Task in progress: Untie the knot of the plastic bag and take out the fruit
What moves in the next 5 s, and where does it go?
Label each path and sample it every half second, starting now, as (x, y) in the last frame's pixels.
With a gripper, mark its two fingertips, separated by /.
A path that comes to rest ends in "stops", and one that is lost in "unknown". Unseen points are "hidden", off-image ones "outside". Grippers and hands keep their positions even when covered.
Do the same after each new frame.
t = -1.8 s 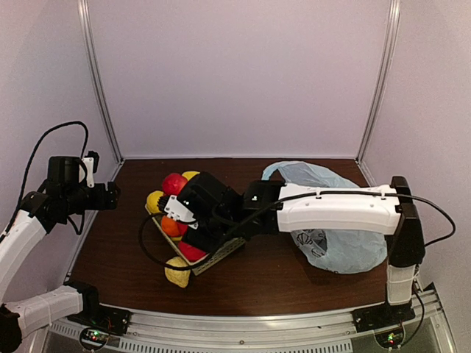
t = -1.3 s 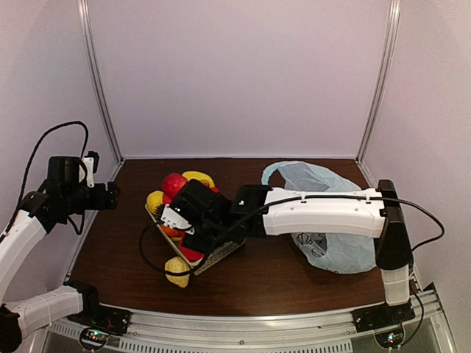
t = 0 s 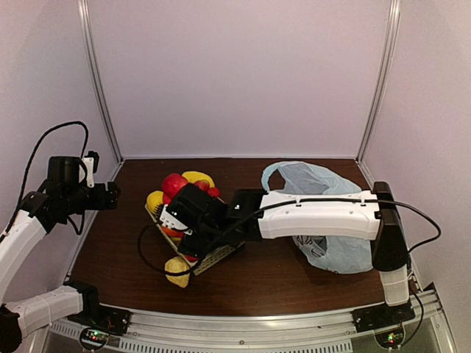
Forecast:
wrinkled yellow pear: (177, 271) (177, 271) (177, 271) (177, 271) (177, 271) (177, 271) (177, 271) (176, 269) (165, 254) (151, 220) (161, 200)
robot's left gripper: (94, 191)/(120, 192) (94, 192)/(120, 192) (94, 192)/(120, 192) (98, 197)/(122, 196) (126, 239)/(144, 231) (152, 273)/(170, 266) (161, 277)/(179, 267) (168, 275)/(181, 267) (157, 264)/(166, 255) (144, 212)/(148, 197) (160, 200)/(162, 178)
robot's right gripper: (188, 242)/(200, 208) (187, 240)/(201, 206) (192, 240)/(208, 205) (200, 229)/(223, 199) (246, 199)/(275, 185) (252, 198)/(281, 186) (252, 201)/(280, 190) (256, 204)/(284, 193) (257, 200)/(282, 188) (240, 208)/(263, 182) (181, 226)/(209, 182)

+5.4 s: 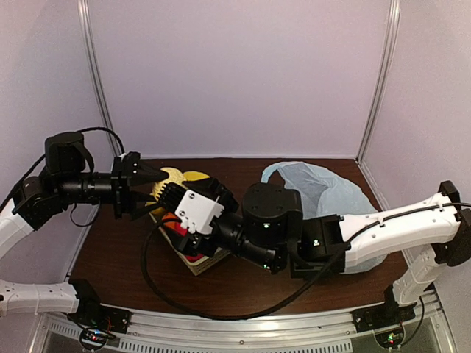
wrinkled yellow pear: (169, 185) (173, 186) (175, 184) (193, 176) (233, 171) (232, 218) (231, 228) (232, 227) (226, 225) (190, 178) (187, 183)
robot's left gripper: (166, 201)/(167, 177) (169, 201)/(172, 177) (168, 204)/(171, 174) (152, 181)/(156, 153) (181, 172)/(193, 185) (220, 186)/(225, 220) (230, 202)/(232, 233) (233, 212)/(235, 232) (225, 212)/(229, 230) (181, 168)/(193, 180) (170, 173)/(184, 179)
robot's right gripper: (162, 224)/(184, 185) (169, 208)/(185, 181) (172, 199)/(183, 180) (194, 185)/(207, 169) (243, 165)/(253, 156) (241, 215)/(246, 206) (240, 222)/(243, 214) (240, 221)/(244, 213) (259, 199)/(269, 186) (275, 181)/(289, 173) (273, 179)/(286, 173)

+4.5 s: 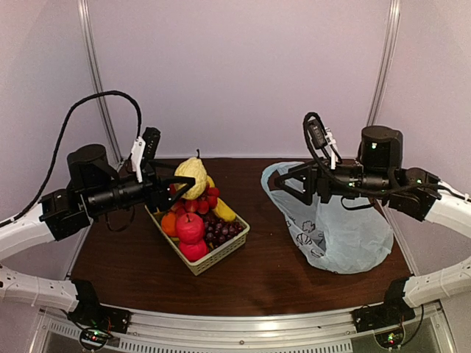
wrinkled yellow pear: (191, 178) (188, 182) (185, 187) (185, 190) (185, 193) (185, 196) (185, 196) (185, 196) (184, 196) (183, 199) (167, 242)
red apple: (190, 228) (190, 228) (190, 228) (190, 228) (190, 228) (190, 228) (190, 228) (190, 228) (191, 229) (191, 230) (210, 280)
robot's left gripper: (181, 168)/(193, 180) (170, 173)/(184, 179) (169, 181)/(183, 185) (175, 186)/(188, 189) (175, 187)/(188, 189) (176, 192)/(189, 194) (175, 192)/(189, 194) (173, 194)/(190, 197) (172, 196)/(190, 199) stops

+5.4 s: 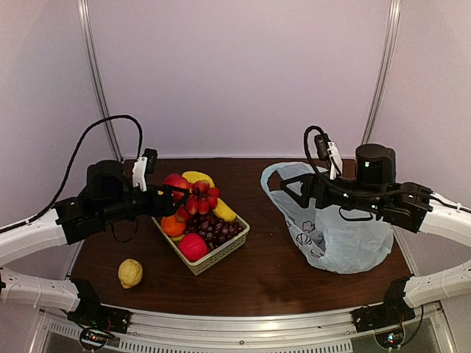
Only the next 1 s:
wrinkled yellow pear: (130, 273) (94, 271) (69, 268)
robot's left gripper: (168, 190)/(188, 192) (117, 176)/(137, 170) (86, 172)/(111, 169)
robot's right gripper: (281, 184)/(301, 181) (338, 177)/(363, 183) (369, 169)/(396, 173)

